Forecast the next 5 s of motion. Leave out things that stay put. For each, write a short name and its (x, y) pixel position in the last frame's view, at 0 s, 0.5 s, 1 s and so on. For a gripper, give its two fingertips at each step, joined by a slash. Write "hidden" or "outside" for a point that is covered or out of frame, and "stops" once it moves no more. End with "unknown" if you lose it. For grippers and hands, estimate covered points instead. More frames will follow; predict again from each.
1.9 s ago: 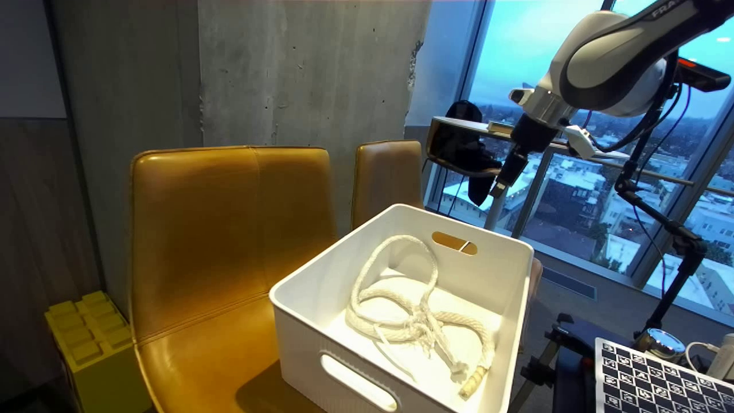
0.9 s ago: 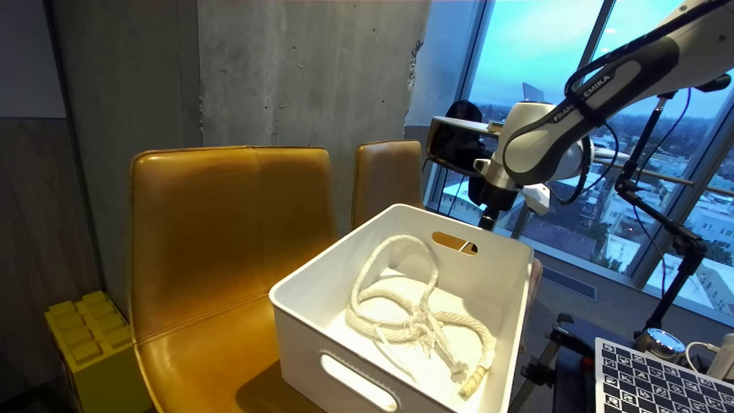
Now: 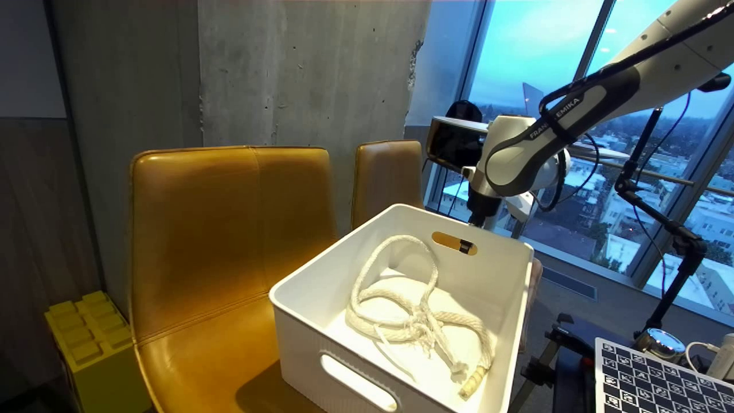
thin white rope with frayed ends: hidden hidden hidden hidden (447, 232) (427, 197) (419, 142) (411, 117) (448, 131) (482, 144) (490, 161)
gripper: (471, 240)/(463, 254) (462, 248)/(454, 263) (455, 255)/(450, 262) (449, 255)/(449, 256) (450, 202)/(450, 202) (447, 110)/(447, 110) outside outside outside outside outside

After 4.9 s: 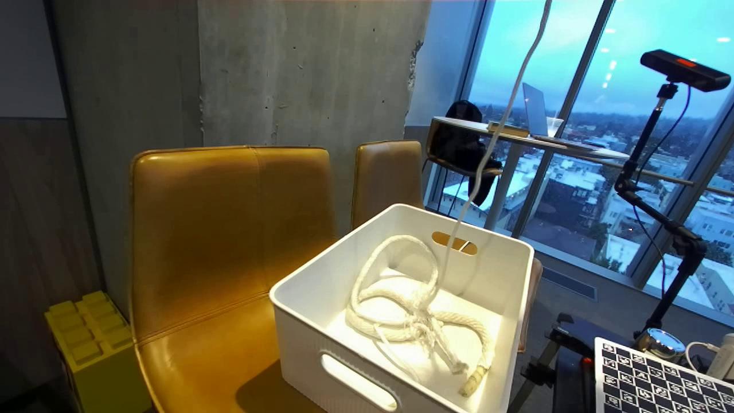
thin white rope with frayed ends: (490, 155) (492, 203) (450, 277) (432, 307) stops
knotted white cable: (461, 252) (461, 252) (461, 252) (461, 252) (461, 252) (461, 252) hidden hidden (456, 252) (460, 244) (464, 214)
gripper: outside (508, 40)/(508, 40) (497, 83)/(498, 85) (516, 134)/(517, 143) (504, 187)/(505, 198) (471, 232)/(472, 247) (454, 262)/(456, 279) (453, 273)/(455, 288) (469, 269)/(469, 272) (488, 215)/(488, 215) (493, 133)/(493, 134)

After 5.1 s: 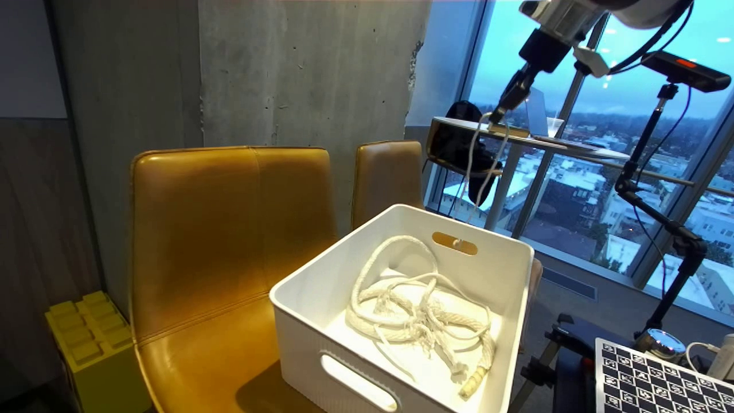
knotted white cable: (464, 209) (449, 142) (442, 124) (449, 138) (457, 153) (464, 171) (458, 234) (444, 259) (430, 285) (417, 309) (417, 309)
gripper: (493, 121)/(493, 122) (497, 13)/(497, 13) outside outside outside outside (512, 79)/(513, 79) (485, 139)/(486, 145) (445, 174)/(446, 195) (390, 208)/(383, 237) (351, 243)/(336, 278)

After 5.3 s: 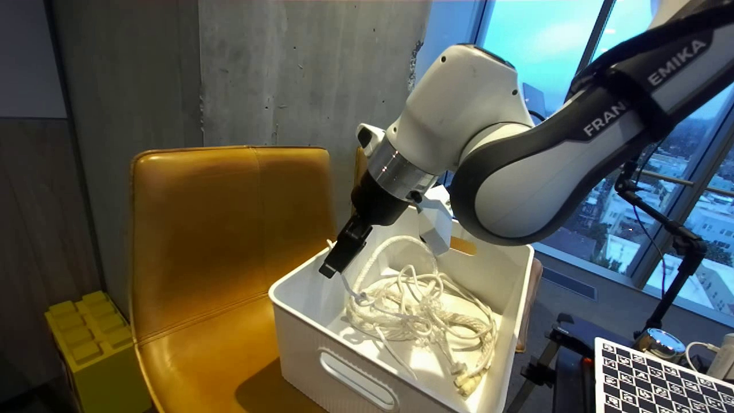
knotted white cable: (417, 309) (417, 309) (419, 311) (416, 306) (394, 265) (388, 222) (437, 190) (447, 221) (453, 252) (447, 289) (437, 320)
gripper: (345, 240)/(326, 272) (337, 254)/(318, 284) (334, 282)/(327, 293) (331, 279)/(330, 280) (336, 200)/(335, 201) (373, 25)/(372, 26) outside (482, 28)/(481, 28) (471, 95)/(471, 96) (460, 120)/(459, 121) (460, 122)/(459, 132)

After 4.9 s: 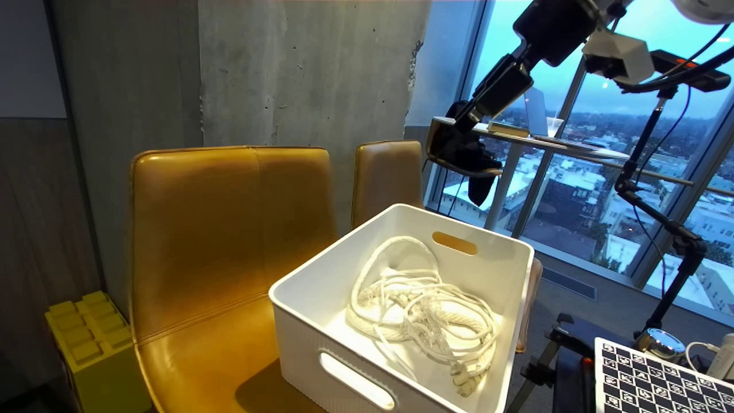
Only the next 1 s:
gripper: (459, 123)/(458, 131) (474, 135)/(476, 151) (495, 146)/(500, 161)

